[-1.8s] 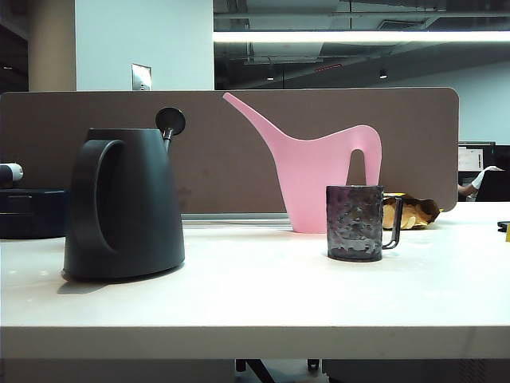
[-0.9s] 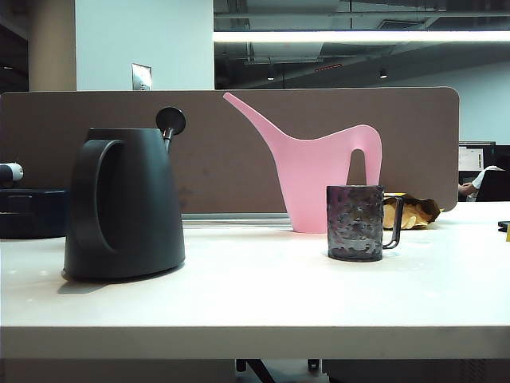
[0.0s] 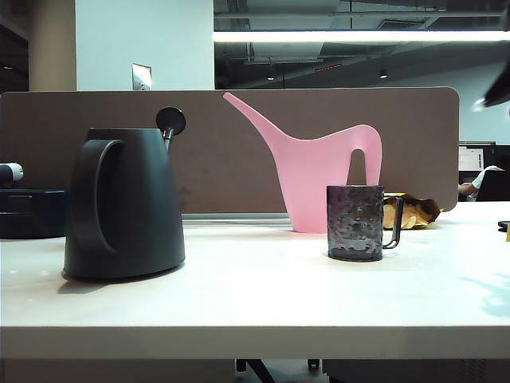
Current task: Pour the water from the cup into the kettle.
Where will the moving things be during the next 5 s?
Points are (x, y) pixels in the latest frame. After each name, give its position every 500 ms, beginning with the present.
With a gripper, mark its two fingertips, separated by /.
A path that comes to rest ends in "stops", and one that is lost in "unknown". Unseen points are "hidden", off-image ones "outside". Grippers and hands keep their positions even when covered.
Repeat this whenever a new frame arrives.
dark textured translucent cup: (359, 223) (359, 223) (359, 223) (359, 223) (356, 223) (362, 219) (351, 172) (336, 114) (321, 56) (252, 45) (214, 64)
robot's right gripper: (479, 100)/(508, 111) (429, 166)/(465, 178) (402, 209)/(439, 221) (392, 206)/(426, 217) (376, 216)/(408, 226) (385, 223)/(386, 224) (385, 211)/(386, 211) (387, 142)/(389, 142) (342, 64)/(343, 64) (276, 34)/(278, 34) (221, 47)/(223, 46)

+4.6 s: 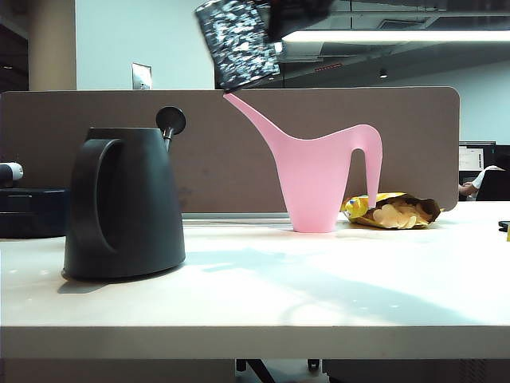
dark textured translucent cup: (239, 43) (208, 68) (179, 92) (174, 97) (171, 97) (169, 96) (155, 95) (153, 94) (152, 94) (165, 75) (199, 37)
robot's right gripper: (263, 35)/(265, 35) (213, 55)/(214, 55) (197, 62)/(198, 61) (186, 58)/(187, 57) (172, 63)/(173, 62) (168, 62)/(169, 61) (147, 59)/(147, 57) (139, 57)/(139, 55) (141, 56)/(141, 54) (157, 33)/(158, 32) outside

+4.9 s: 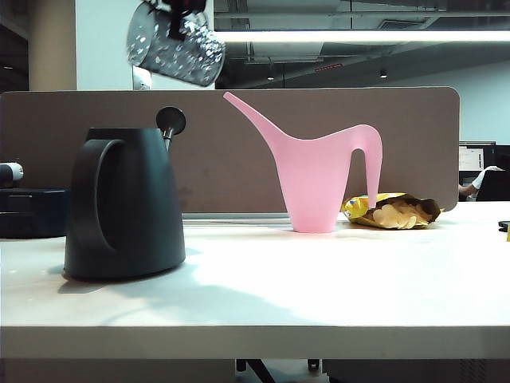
dark textured translucent cup: (176, 44) (282, 14) (327, 30) (357, 83) (364, 150) (360, 202) (356, 220) (353, 223) stops
robot's right gripper: (179, 1)/outside outside (357, 25)/(358, 25) (394, 90)/(395, 90) (392, 154)/(393, 154) (386, 208)/(388, 208) (384, 221)/(386, 222) (379, 232)/(393, 234) (378, 215)/(397, 218) (386, 210)/(406, 213) (414, 141)/(415, 141)

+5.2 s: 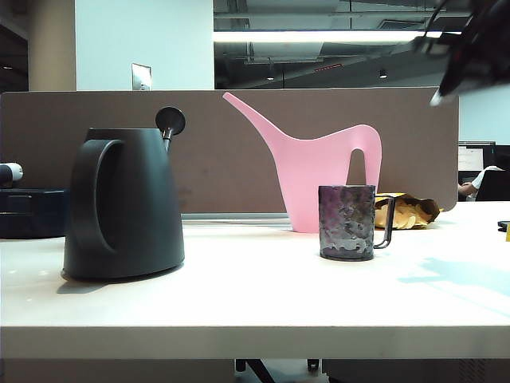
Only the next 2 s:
robot's right gripper: (440, 89)/(441, 89) outside outside outside outside

